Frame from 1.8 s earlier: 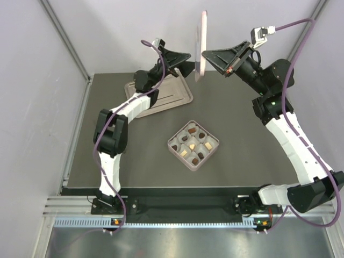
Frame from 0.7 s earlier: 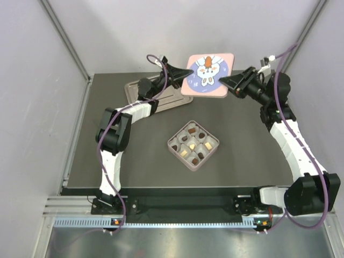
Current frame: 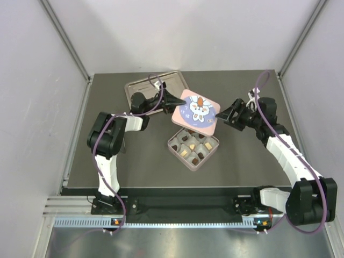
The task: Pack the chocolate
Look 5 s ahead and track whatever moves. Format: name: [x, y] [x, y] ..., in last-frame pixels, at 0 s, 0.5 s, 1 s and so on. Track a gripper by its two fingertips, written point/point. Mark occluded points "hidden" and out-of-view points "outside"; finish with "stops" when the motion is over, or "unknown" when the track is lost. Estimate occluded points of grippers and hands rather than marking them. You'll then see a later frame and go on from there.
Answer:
pink lid with rabbit picture: [196, 112] [194, 127] [195, 133] [194, 137] [193, 138] [192, 139] [191, 143] [191, 142] [189, 140] [185, 138] [183, 136]
square pink tin of chocolates: [193, 146] [193, 146] [193, 146] [193, 146] [193, 146] [193, 146] [193, 146] [193, 146] [191, 144] [187, 141] [184, 140]
robot's left gripper: [186, 103]/[186, 102] [185, 116]/[185, 114] [188, 120]/[188, 118] [187, 126]/[187, 125] [187, 127]/[187, 126] [185, 128]/[186, 126] [180, 135]/[184, 133] [181, 130]/[185, 129] [179, 130]/[184, 128] [173, 129]/[180, 128] [170, 128]/[181, 127]
robot's right gripper: [216, 116]/[224, 121] [216, 118]/[226, 124] [214, 125]/[222, 131] [215, 134]/[219, 137] [217, 135]/[219, 137] [216, 137]/[218, 138] [216, 139]/[218, 140] [217, 138]/[219, 140] [218, 137]/[220, 139] stops

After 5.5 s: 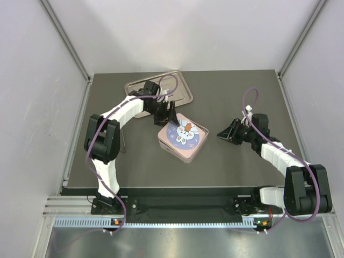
pink lid with rabbit picture: [182, 135] [182, 136] [181, 137] [182, 137] [183, 137] [185, 136] [186, 136] [196, 139] [200, 140] stops
square pink tin of chocolates: [183, 139] [183, 139] [183, 139] [184, 139] [184, 139] [185, 139] [186, 139] [196, 142] [199, 143] stops
robot's left gripper: [170, 127]/[179, 125] [165, 129]/[174, 126] [161, 130]/[168, 128] [164, 129]/[168, 128] [167, 128]/[169, 127] [168, 127]/[171, 126] [171, 128]/[173, 128] [181, 132]/[184, 131] [183, 132]/[185, 132] stops
robot's right gripper: [218, 135]/[221, 137] [217, 135]/[220, 137] [217, 135]/[220, 137] [212, 131]/[215, 133] [207, 135]/[212, 137] [206, 133]/[210, 135] [208, 131]/[211, 133] [216, 132]/[222, 133] [216, 138]/[222, 141] [217, 140]/[220, 142] [219, 140]/[221, 142]

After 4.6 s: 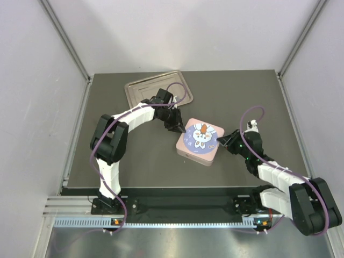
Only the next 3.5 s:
robot's left gripper: [184, 133]/[186, 132] [184, 131]/[190, 130] [188, 122]/[191, 122] [190, 145]/[192, 144] [181, 130]/[183, 130] [180, 138]/[182, 137] [167, 101]/[183, 102] [154, 103]/[170, 106]
robot's right gripper: [218, 140]/[220, 142] [220, 140]/[222, 141] [220, 140]/[221, 141] [222, 134]/[226, 136] [206, 130]/[206, 130] [206, 134]/[207, 134] [222, 105]/[237, 107] [243, 108]/[263, 110]

